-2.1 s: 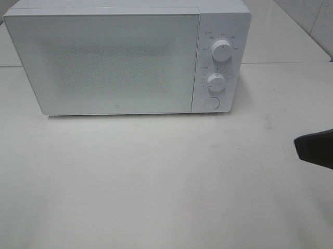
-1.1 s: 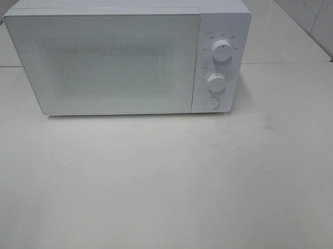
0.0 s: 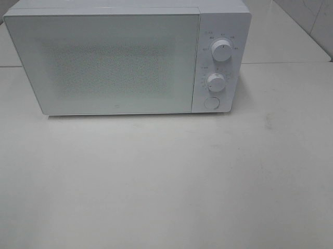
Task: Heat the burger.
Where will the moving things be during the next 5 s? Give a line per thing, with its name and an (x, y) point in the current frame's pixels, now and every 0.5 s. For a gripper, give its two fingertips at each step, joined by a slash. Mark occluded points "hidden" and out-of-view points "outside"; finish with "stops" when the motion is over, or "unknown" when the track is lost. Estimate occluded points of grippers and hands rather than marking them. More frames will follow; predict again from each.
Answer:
black robot gripper: outside outside outside outside (307, 70)/(332, 67) (282, 74)/(328, 74) (257, 80)/(318, 81) (229, 90)/(288, 91) (207, 96)/(263, 99) (203, 103)/(258, 103) (204, 100)/(254, 112)

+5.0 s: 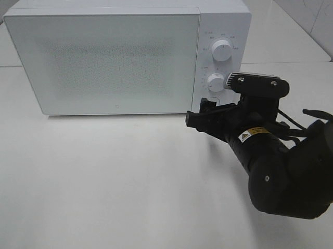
white microwave door: (110, 64) (110, 64) (110, 64) (110, 64) (110, 64) (110, 64) (110, 64) (110, 64) (110, 65) (108, 70) (86, 98)
black robot gripper: (204, 100)/(254, 112) (212, 103)/(234, 125) (220, 119)/(222, 127) (219, 110)/(220, 115) (216, 107)/(217, 111) (213, 105)/(214, 109) (212, 105)/(213, 109) (211, 102)/(212, 106) stops

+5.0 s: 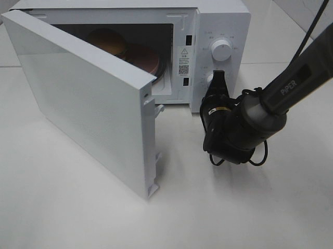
white microwave door: (86, 98) (70, 108) stops
black robot gripper: (211, 101)/(212, 105) (211, 101)/(212, 105) (209, 111)/(210, 114) (207, 120)/(209, 123) (198, 137)/(201, 139) (199, 163)/(203, 163) (211, 157)/(213, 154) (214, 156)/(212, 150) (219, 152)/(207, 128) (209, 149)/(194, 107) (187, 124)/(174, 87)

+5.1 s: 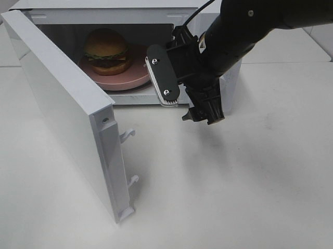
pink plate: (119, 67) (119, 67) (119, 67) (119, 67) (119, 67) (119, 67) (122, 67) (126, 67) (125, 72) (127, 73) (129, 78)
burger: (107, 52) (107, 52) (107, 52) (107, 52) (107, 52) (107, 52) (110, 52) (113, 52) (110, 59) (111, 59) (111, 64)
black robot gripper: (183, 119)/(170, 83) (166, 112)/(156, 77) (152, 106)/(145, 73) (142, 102)/(137, 70) (137, 101)/(133, 70) (133, 95)/(131, 75) (132, 87)/(131, 81) (135, 86)/(134, 81) (144, 88)/(143, 83) (149, 87)/(147, 82) (155, 92)/(153, 87)

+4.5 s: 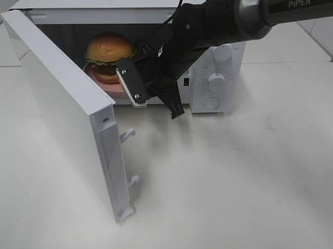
pink plate: (127, 73) (129, 78) (131, 82) (146, 92) (168, 103) (188, 102) (223, 105) (257, 108) (294, 110) (331, 108) (332, 118)
burger: (111, 59) (111, 64) (110, 70) (125, 76) (149, 81) (170, 75) (204, 77) (238, 78) (276, 78) (320, 77) (332, 86)
black robot gripper: (149, 87)/(147, 82) (155, 92)/(153, 87) (161, 96)/(159, 92) (180, 106)/(178, 102) (207, 119)/(205, 114) (228, 128)/(225, 122) (264, 133)/(261, 128) (299, 139)/(297, 133) (329, 141)/(327, 136) (332, 137)/(332, 131) (332, 147)/(332, 141)

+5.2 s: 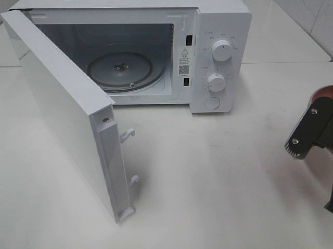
pink plate: (332, 127) (332, 152) (332, 163) (332, 169) stops
black robot gripper: (332, 157)/(332, 150) (331, 177)/(332, 171) (328, 187)/(332, 181) (326, 192)/(331, 185) (316, 189)/(332, 179) (312, 181)/(332, 166) (321, 173)/(332, 154) outside outside outside outside

